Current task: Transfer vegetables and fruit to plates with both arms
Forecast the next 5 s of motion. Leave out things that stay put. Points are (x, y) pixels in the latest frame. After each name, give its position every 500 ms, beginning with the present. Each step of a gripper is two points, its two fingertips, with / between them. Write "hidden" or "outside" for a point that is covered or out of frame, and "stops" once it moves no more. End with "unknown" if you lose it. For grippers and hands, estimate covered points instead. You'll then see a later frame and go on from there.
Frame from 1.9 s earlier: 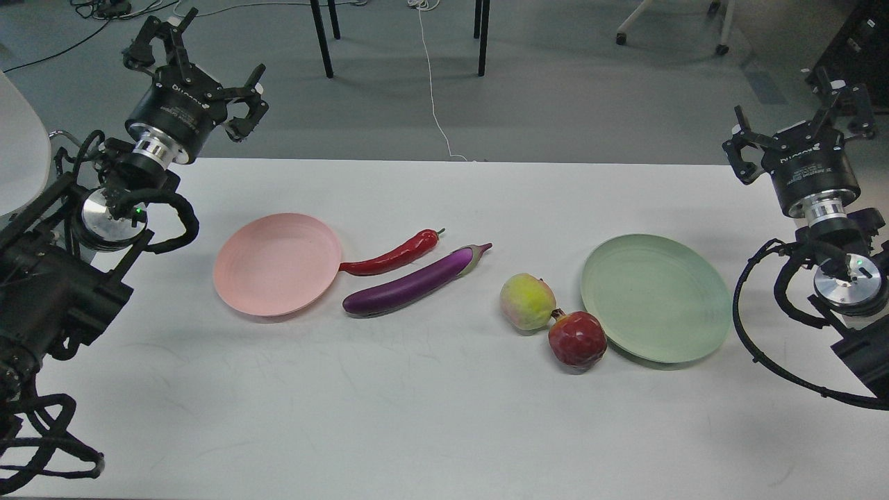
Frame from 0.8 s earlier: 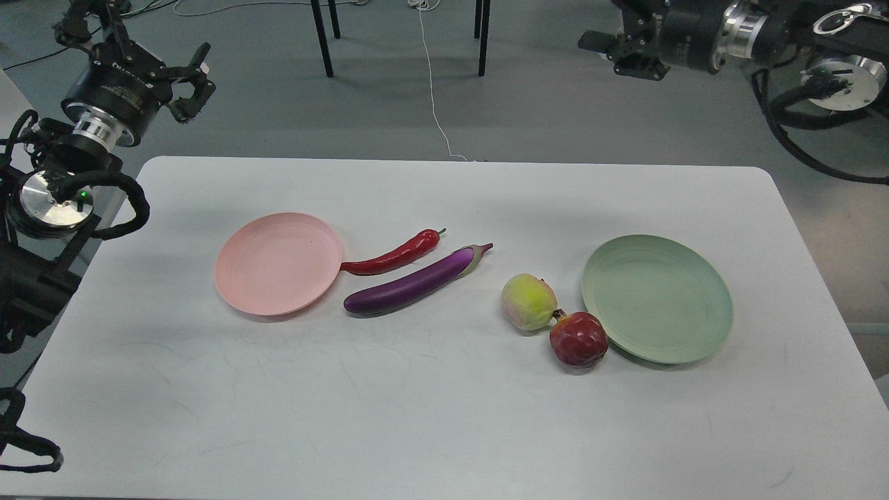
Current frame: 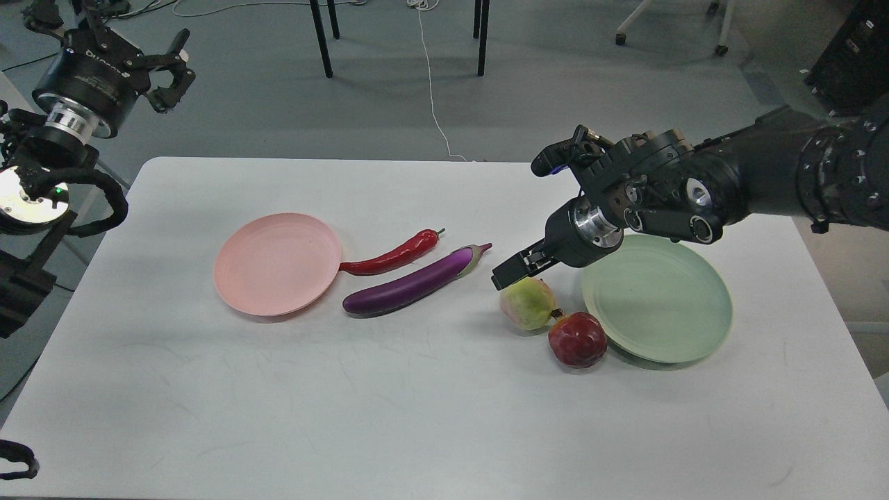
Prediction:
yellow-green peach: (528, 303) (531, 296) (571, 286) (620, 275) (666, 267) (665, 269) (627, 276) (621, 278) hidden (622, 281) hidden
robot's left gripper: outside/(183, 28) outside/(164, 36) outside/(155, 36) outside/(147, 35) outside/(153, 37) outside/(156, 39) outside/(151, 35) outside/(140, 33) outside/(132, 39) outside/(127, 38) outside/(124, 40)
robot's right gripper: (497, 281)/(541, 261) (509, 305)/(549, 281) (516, 302)/(542, 286) (532, 254)/(560, 240) (645, 271)/(678, 263) (641, 273)/(686, 263) (602, 232)/(647, 222) (524, 301)/(566, 288) (539, 323)/(580, 301) (559, 344)/(598, 321) (557, 336)/(582, 321)

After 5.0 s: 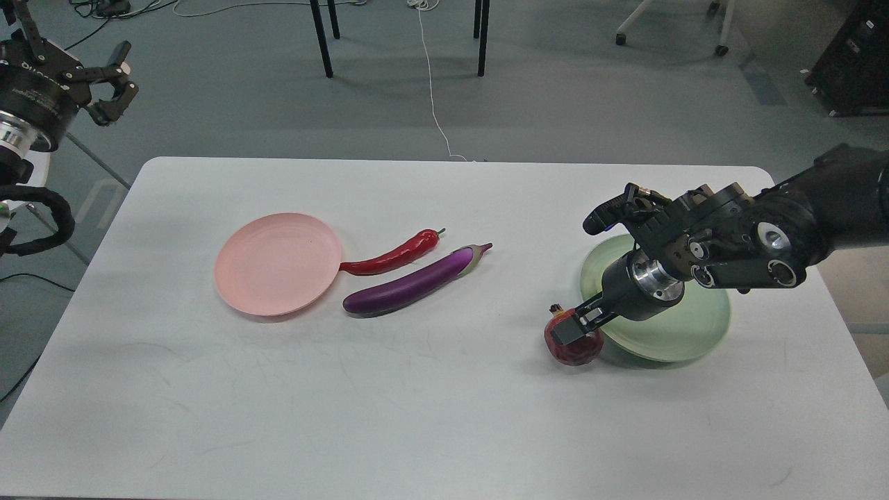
dark red pomegranate: (574, 337) (631, 302) (663, 314) (674, 325) (670, 326) stops
robot's left gripper: outside/(124, 40) outside/(112, 37) outside/(113, 37) outside/(124, 38) outside/(175, 52) (321, 66)/(301, 105) (454, 225)/(413, 196) (473, 301)/(446, 259) (446, 294)/(435, 279) (440, 291)/(431, 278) (433, 283)/(430, 279)
robot's right gripper: (557, 334)/(582, 319) (612, 291)/(640, 279) (656, 321)/(687, 307) (653, 311)/(698, 296) (647, 176)/(684, 191) (677, 65)/(663, 125) (812, 81)/(750, 140) (865, 124)/(792, 171) outside/(834, 132) outside/(846, 128) outside/(850, 126)

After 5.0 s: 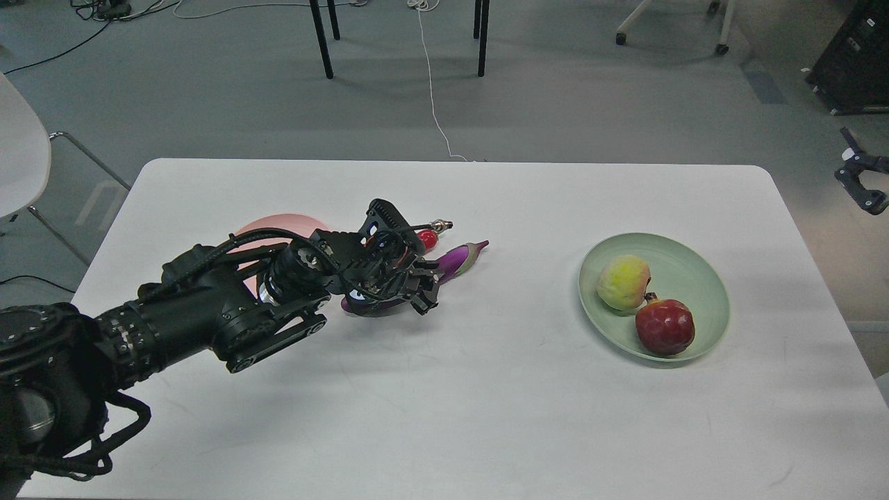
purple eggplant: (413, 282) (431, 264) (382, 250) (311, 265) (285, 273) stops
robot's left gripper: (434, 282)/(431, 278) (451, 254)/(449, 252) (355, 202)/(351, 199) (309, 252)/(286, 239) (324, 239)/(279, 218) (421, 214)/(379, 190) (432, 262)/(402, 232) (422, 275)/(402, 254) (436, 263)/(414, 243) (420, 263)/(399, 245) (414, 263)/(406, 257)
robot's right gripper: outside/(851, 126) outside/(874, 101) outside/(886, 97) outside outside outside outside outside stops

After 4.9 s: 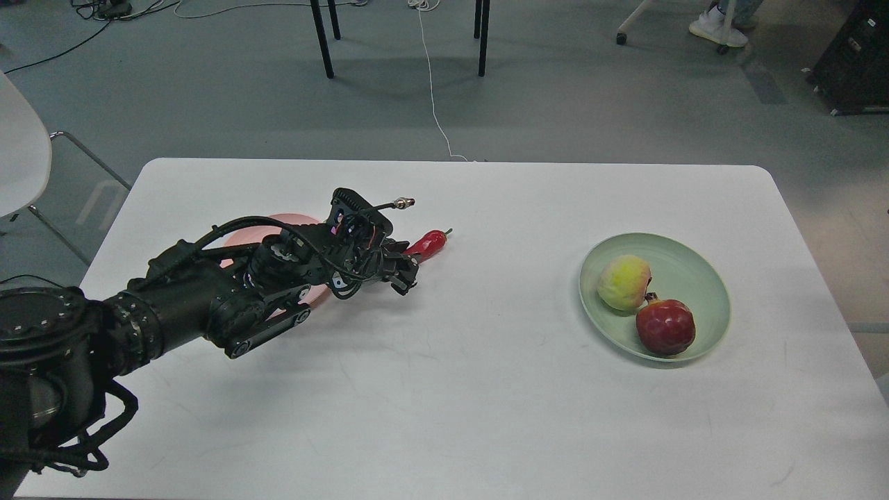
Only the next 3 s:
red chili pepper: (404, 257) (415, 247) (314, 167) (265, 246) (265, 262) stops
robot's left gripper: (414, 263)/(406, 257) (423, 250)/(419, 247) (321, 169)/(316, 166) (277, 249)/(260, 241) (298, 240)/(253, 225) (278, 36)/(277, 95) outside/(268, 43)
robot's right gripper: outside outside outside outside outside outside (864, 40)/(779, 80)

